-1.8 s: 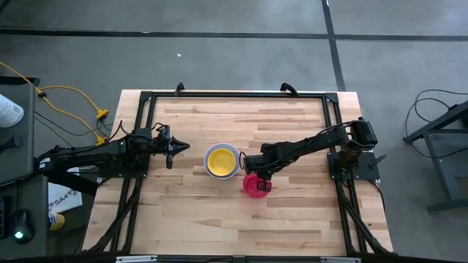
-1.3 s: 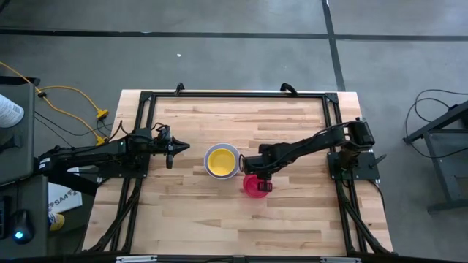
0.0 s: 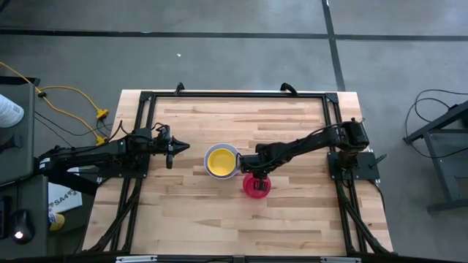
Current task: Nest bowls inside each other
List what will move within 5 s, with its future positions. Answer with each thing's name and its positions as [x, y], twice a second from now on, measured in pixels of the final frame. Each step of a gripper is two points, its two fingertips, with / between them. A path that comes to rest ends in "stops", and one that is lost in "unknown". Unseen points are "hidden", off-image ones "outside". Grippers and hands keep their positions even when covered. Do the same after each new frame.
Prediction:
pink bowl: [257, 186] [257, 186] [256, 185] [256, 186] [251, 182] [238, 173] [231, 166] [224, 159] [221, 156] [220, 156] [220, 160]
robot's right gripper: [255, 173]/[256, 170] [255, 172]/[256, 170] [256, 172]/[256, 172] [256, 173]/[256, 173] [251, 167]/[251, 167] [240, 159]/[240, 159] [233, 153]/[233, 153] [223, 147]/[223, 147] [226, 144]/[226, 144] [225, 144]/[225, 144] [224, 150]/[224, 150]

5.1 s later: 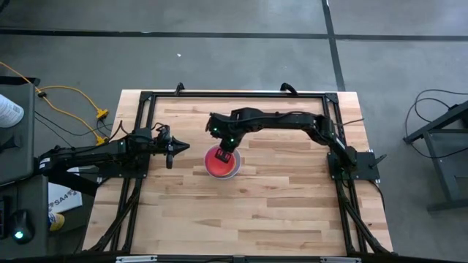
robot's right gripper: [224, 149]/[224, 149] [225, 147]/[225, 147] [227, 147]/[227, 147] [225, 149]/[225, 149] [225, 150]/[225, 150] [223, 153]/[223, 153] [223, 153]/[223, 153] [221, 155]/[221, 155] [219, 156]/[221, 152] [218, 154]/[219, 149] [216, 144]/[218, 138]

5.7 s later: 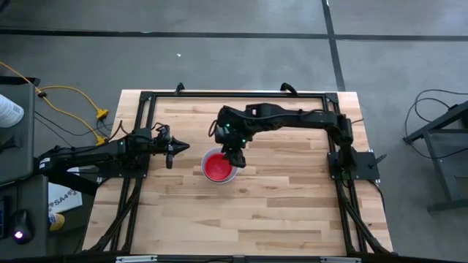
robot's right gripper: [222, 158]/[222, 152] [235, 161]/[234, 155] [250, 160]/[250, 154] [258, 157]/[258, 151] [269, 157]/[268, 151] [275, 160]/[275, 154] [279, 161]/[279, 155] [284, 162]/[283, 156] [287, 162]/[286, 157] stops

